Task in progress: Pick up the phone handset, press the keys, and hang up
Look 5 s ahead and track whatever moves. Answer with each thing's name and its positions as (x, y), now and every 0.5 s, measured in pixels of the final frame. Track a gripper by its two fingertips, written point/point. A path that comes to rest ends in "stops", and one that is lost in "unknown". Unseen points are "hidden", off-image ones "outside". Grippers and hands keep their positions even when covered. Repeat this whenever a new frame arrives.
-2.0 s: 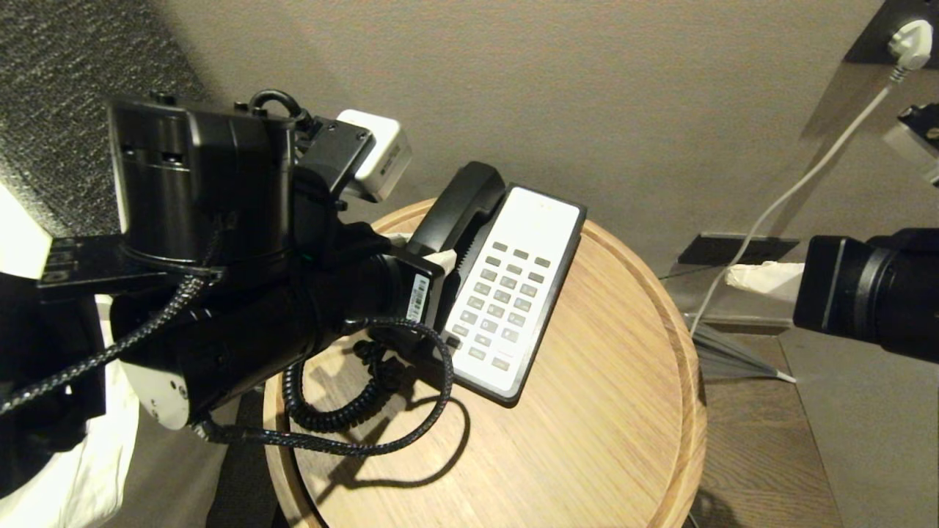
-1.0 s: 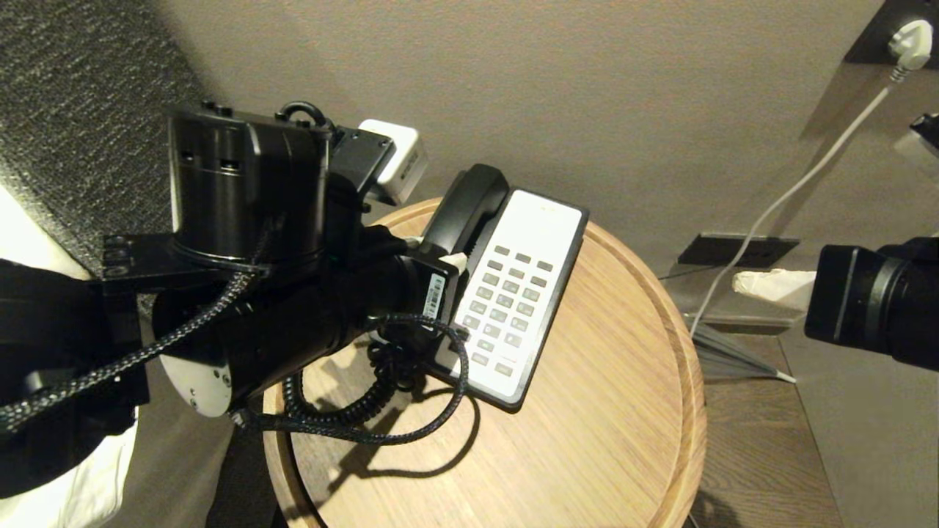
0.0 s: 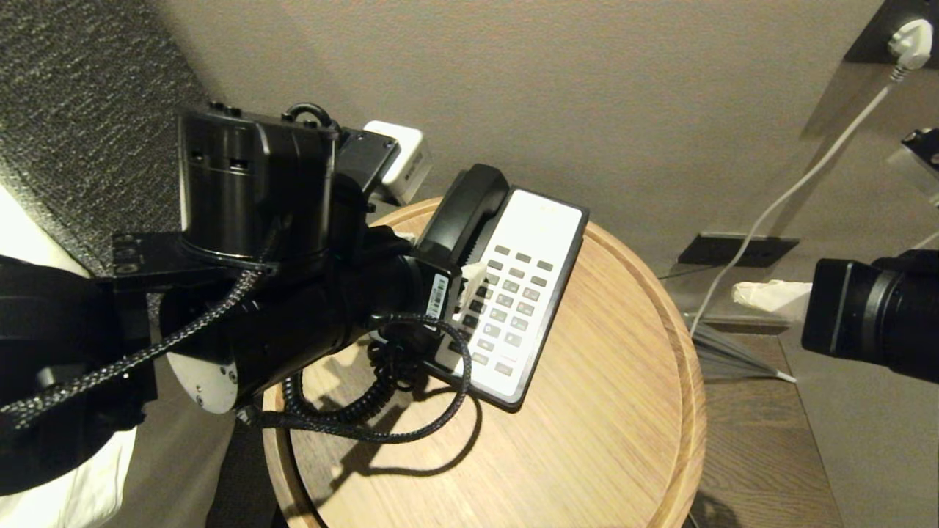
robot's left gripper: (411, 238)/(481, 266) (378, 233)/(447, 257) (326, 228)/(330, 229) (210, 218)/(215, 219) (164, 222)/(168, 222) (154, 221)/(158, 222) (149, 221)/(153, 221) (138, 229)/(142, 230) (25, 305)/(28, 304) outside outside
robot's right gripper: (736, 292)/(738, 292) (732, 303)/(734, 303) (644, 317)/(646, 317) (539, 324)/(541, 324) (512, 357)/(515, 357) (507, 366)/(510, 366) (506, 370)/(508, 370) (512, 359)/(514, 359) (531, 355)/(533, 355) (551, 342)/(553, 342) (555, 333)/(558, 333)

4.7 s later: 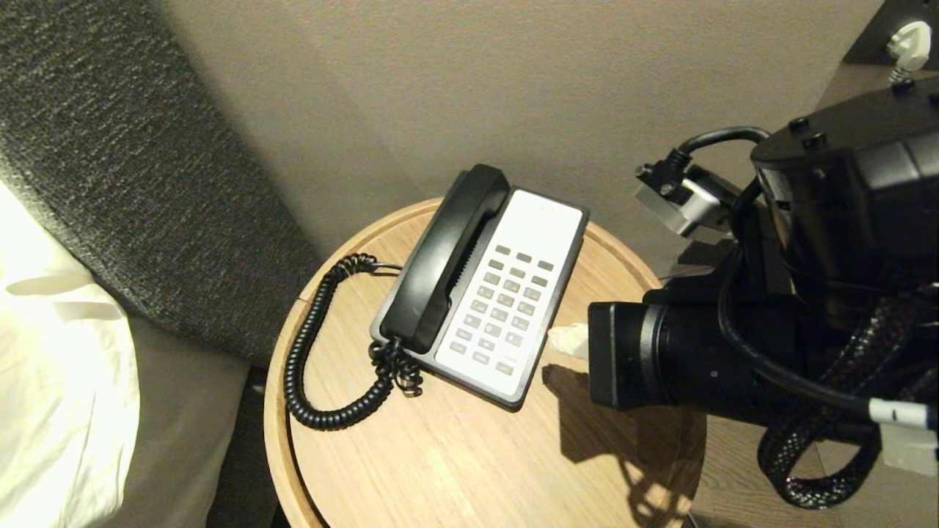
robot's right gripper: (554, 338)/(556, 338) (558, 332)/(560, 331) (565, 333)/(567, 333) (586, 343)/(588, 343) (702, 327)/(704, 327) outside outside outside stops

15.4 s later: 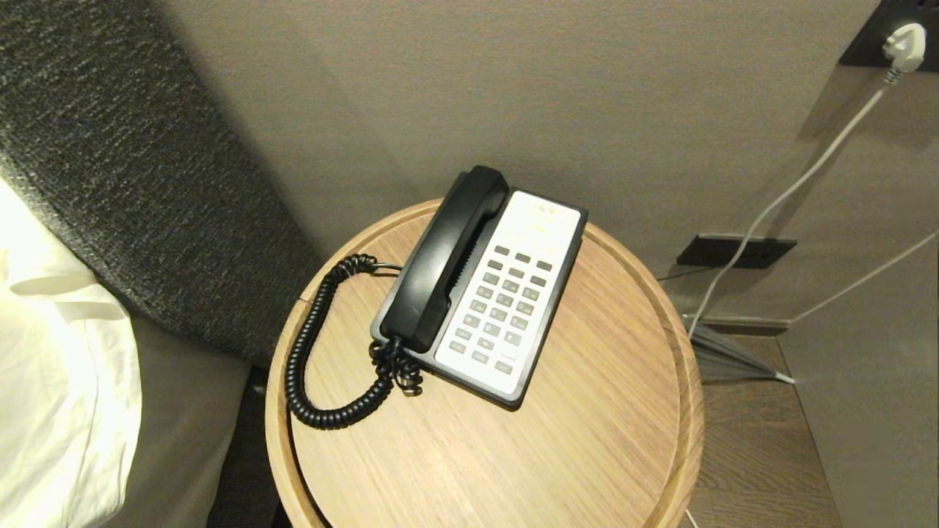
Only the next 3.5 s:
black phone handset: (443, 258) (443, 260) (444, 264) (447, 274) (450, 285) (453, 296) (454, 304) (455, 311)

